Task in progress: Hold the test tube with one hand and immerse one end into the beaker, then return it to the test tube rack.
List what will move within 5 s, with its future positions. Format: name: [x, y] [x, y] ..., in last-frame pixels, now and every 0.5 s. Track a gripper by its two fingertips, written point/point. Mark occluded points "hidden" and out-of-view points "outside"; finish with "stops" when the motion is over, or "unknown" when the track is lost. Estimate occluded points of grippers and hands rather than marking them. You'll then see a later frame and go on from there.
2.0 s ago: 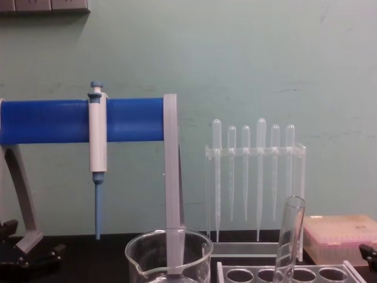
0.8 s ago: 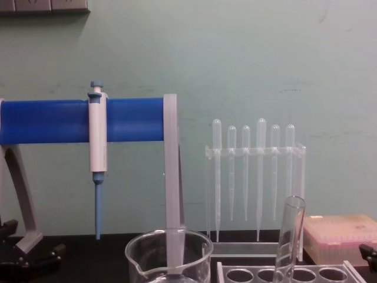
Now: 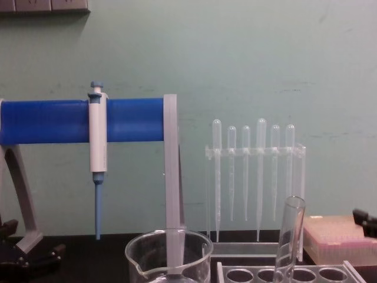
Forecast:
glass test tube: [285, 267] [285, 267] [285, 267] [285, 267] [285, 267] [285, 267] [285, 267] [286, 262] [289, 245] [289, 211] [288, 183]
robot's right gripper: [359, 218]/outside outside [376, 278]/outside outside/[331, 237] [285, 268]/[301, 223] [272, 269]/[290, 226] [276, 258]/[286, 232] [282, 249]/[287, 238] [286, 230]/[291, 220] [287, 179]/[291, 171] [289, 124]/[294, 118]

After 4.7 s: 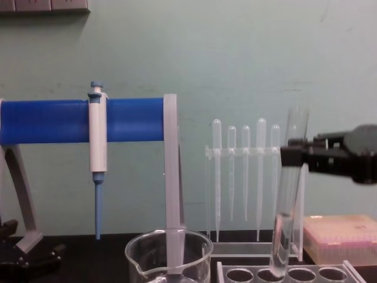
glass test tube: [288, 193] [288, 177] [287, 161] [287, 152] stops
robot's right gripper: [287, 155]/[291, 148] [287, 116]/[291, 111] stops

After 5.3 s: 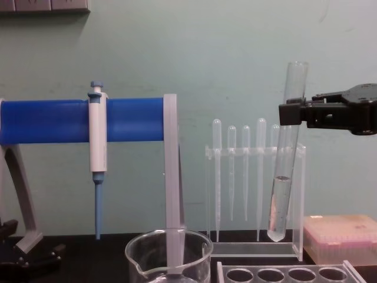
glass test tube: [287, 152] [287, 152] [284, 147] [262, 126] [211, 127] [192, 172] [177, 212] [176, 237] [175, 251] stops
robot's right gripper: [285, 117]/[290, 112] [285, 117]/[290, 112] [285, 117]/[290, 112] [264, 79]/[269, 76] [200, 89]/[206, 86] [171, 138]/[178, 133] [171, 187]/[178, 180] [168, 216]/[175, 208] [168, 227]/[175, 218] stops

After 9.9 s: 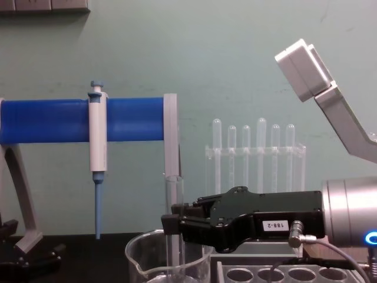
glass test tube: [176, 249] [176, 248] [178, 213] [208, 180] [255, 163] [295, 173] [298, 195] [292, 210] [285, 227] [283, 245] [284, 256]
robot's right gripper: [168, 224]/[175, 215] [168, 224]/[175, 215] [173, 181]/[180, 173] [186, 110]/[193, 105] [237, 94]/[242, 88] [299, 142]/[302, 135] [300, 171]/[303, 162] [291, 180]/[294, 171] [282, 201]/[286, 192] [280, 224]/[284, 214] [279, 231]/[283, 221]

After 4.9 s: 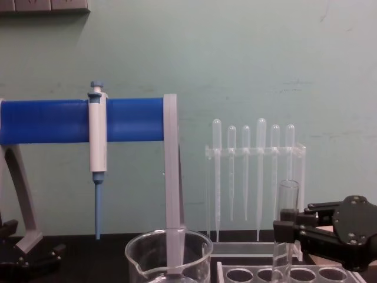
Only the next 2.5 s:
glass test tube: [283, 253] [288, 266] stops
robot's right gripper: [279, 232]/[283, 222] [275, 236]/[283, 216] [285, 171]/[305, 143] [349, 171]/outside [354, 208]/outside [356, 207]/outside

